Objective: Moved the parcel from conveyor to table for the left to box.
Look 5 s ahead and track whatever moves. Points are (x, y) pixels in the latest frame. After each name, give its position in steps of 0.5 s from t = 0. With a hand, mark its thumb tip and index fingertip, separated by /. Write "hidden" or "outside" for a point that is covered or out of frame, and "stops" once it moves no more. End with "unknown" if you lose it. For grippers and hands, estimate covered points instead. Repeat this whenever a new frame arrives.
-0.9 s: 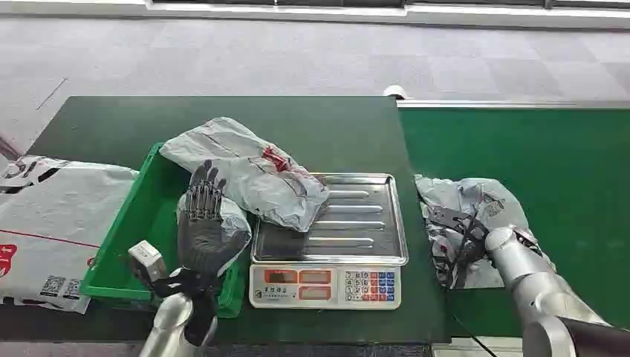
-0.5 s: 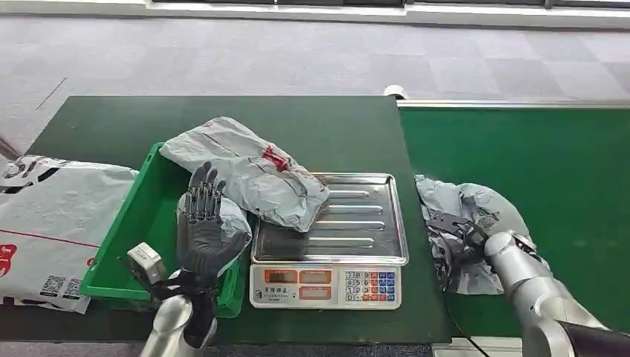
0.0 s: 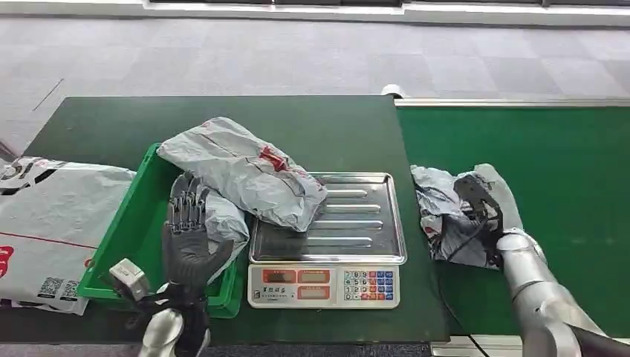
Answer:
grey plastic parcel with black and red print: (466, 217) (537, 135) (537, 120) (402, 140) (309, 183) (289, 197) (284, 187) (289, 175) (293, 175) (310, 175) (324, 173)
left robot hand: (229, 243)/(205, 190) (220, 248)/(196, 195) (220, 248)/(196, 195) (218, 231)/(192, 180) (195, 208)/(163, 162) (157, 199)/(117, 156) (139, 199)/(81, 155) (190, 202)/(133, 148) (263, 209)/(230, 140) (320, 220)/(314, 165) (350, 227)/(354, 199)
right robot hand: (451, 219)/(469, 192) (537, 143)/(569, 146) (535, 136)/(571, 136) (410, 126)/(434, 116) (307, 150)/(328, 140) (275, 176)/(295, 162) (274, 167)/(295, 155) (326, 118)/(336, 95) (396, 95)/(401, 55) (465, 141)/(505, 99) (504, 184)/(582, 152)

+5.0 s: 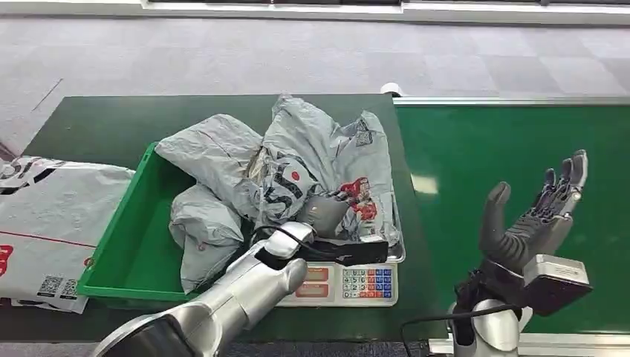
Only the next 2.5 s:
grey plastic parcel with black and red print: (324, 173) (313, 170) (285, 126) (162, 103) (135, 144) (157, 156)
left robot hand: (350, 227)/(354, 199) (343, 215)/(333, 187) (297, 141)/(279, 114) (179, 126)/(136, 105) (149, 156)/(99, 139) (170, 167)/(97, 124)
right robot hand: (504, 184)/(582, 152) (498, 189)/(576, 159) (502, 207)/(575, 181) (518, 226)/(594, 204) (489, 233)/(545, 203) (486, 235)/(539, 206)

